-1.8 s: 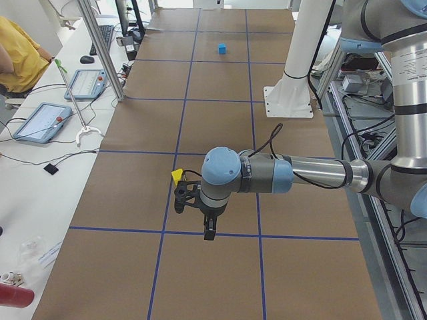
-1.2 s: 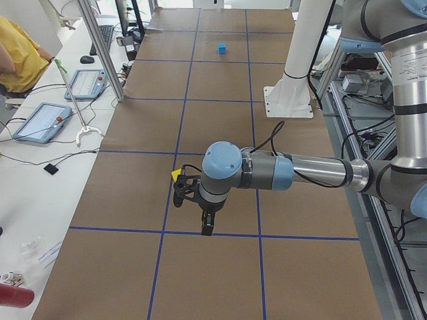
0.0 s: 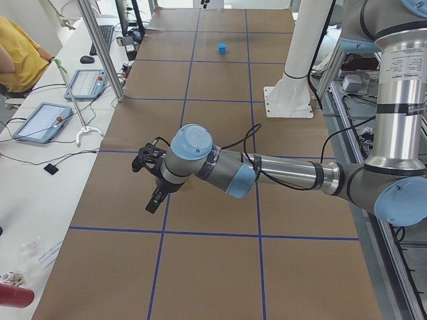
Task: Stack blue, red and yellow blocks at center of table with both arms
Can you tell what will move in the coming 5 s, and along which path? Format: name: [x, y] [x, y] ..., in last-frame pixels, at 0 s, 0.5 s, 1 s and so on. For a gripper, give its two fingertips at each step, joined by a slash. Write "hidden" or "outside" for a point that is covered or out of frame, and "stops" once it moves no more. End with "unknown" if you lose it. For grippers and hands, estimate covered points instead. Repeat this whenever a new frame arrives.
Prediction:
blue block: [222, 49] [222, 49] [222, 49] [222, 49] [222, 49] [220, 49] [210, 51] [199, 66] [202, 80] [205, 94] [206, 97]
robot's right gripper: [204, 14]/[202, 10] [211, 32]/[209, 27] [220, 44]/[218, 38] [225, 49]/[223, 43] [225, 54]/[223, 48] [224, 54]/[223, 51] [211, 60]/[210, 56] [202, 79]/[202, 74] [206, 99]/[207, 93] [209, 102]/[210, 96] [200, 96]/[202, 87]

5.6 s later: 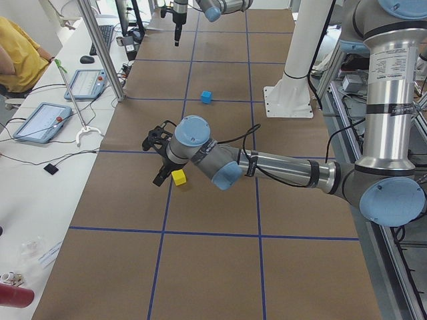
red block: hidden hidden hidden [237, 167] [237, 167] [236, 165] [232, 152] [212, 114] [200, 91] stops
robot's left gripper: [157, 183]/[171, 165] [179, 168]/[193, 153] [202, 165]/[215, 153] [221, 166]/[234, 155] [228, 167]/[242, 158] [232, 170]/[243, 162] [228, 157]/[236, 151] [203, 119]/[209, 113] [198, 89]/[202, 83] [200, 88]/[203, 83] [202, 93]/[205, 87]
robot's right gripper: [177, 52]/[179, 45] [183, 23]/[181, 17] [193, 9]/[190, 3] [199, 7]/[196, 2] [200, 7]/[198, 1] [200, 7]/[198, 1] [203, 7]/[201, 2] [207, 8]/[205, 3] stops

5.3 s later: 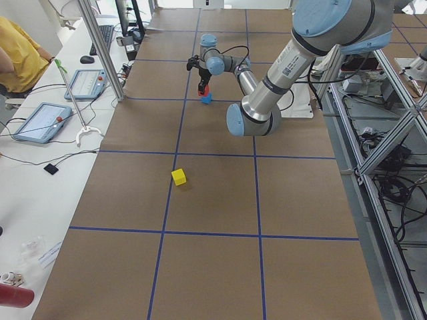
robot's left gripper: [202, 95]/[205, 90] [202, 94]/[205, 89] [204, 94]/[207, 88] [205, 94]/[208, 88] [205, 94]/[208, 89] [205, 95]/[208, 89] [204, 95]/[208, 88] [204, 94]/[210, 85] [195, 113]/[205, 104] [173, 154]/[189, 145] [167, 174]/[184, 166]

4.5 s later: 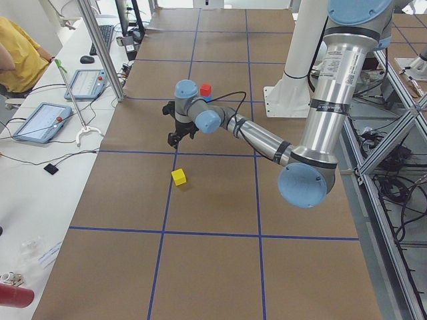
yellow block: [179, 177] [179, 177] [179, 177] [179, 177] [179, 170] [179, 164] [180, 157] [190, 119] [199, 86] [201, 84] [204, 82]
robot's left gripper: [174, 152]/[189, 143] [167, 174]/[184, 166] [167, 178]/[184, 170] [167, 181]/[184, 172] [175, 178]/[190, 169] [177, 178]/[189, 171] [174, 154]/[182, 148] [179, 114]/[183, 107] [199, 87]/[202, 81] [204, 82]/[207, 77] [204, 86]/[207, 80]

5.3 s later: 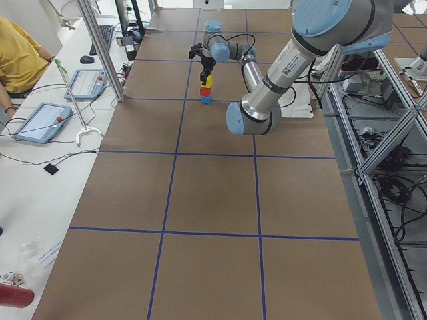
robot's left gripper: [204, 86]/[207, 81] [204, 86]/[207, 81] [204, 86]/[207, 81] [203, 86]/[207, 81] [203, 86]/[207, 80] [202, 84]/[207, 76] [192, 88]/[201, 79] [173, 136]/[187, 123] [181, 200]/[190, 181] [199, 226]/[204, 202] [202, 222]/[207, 199]

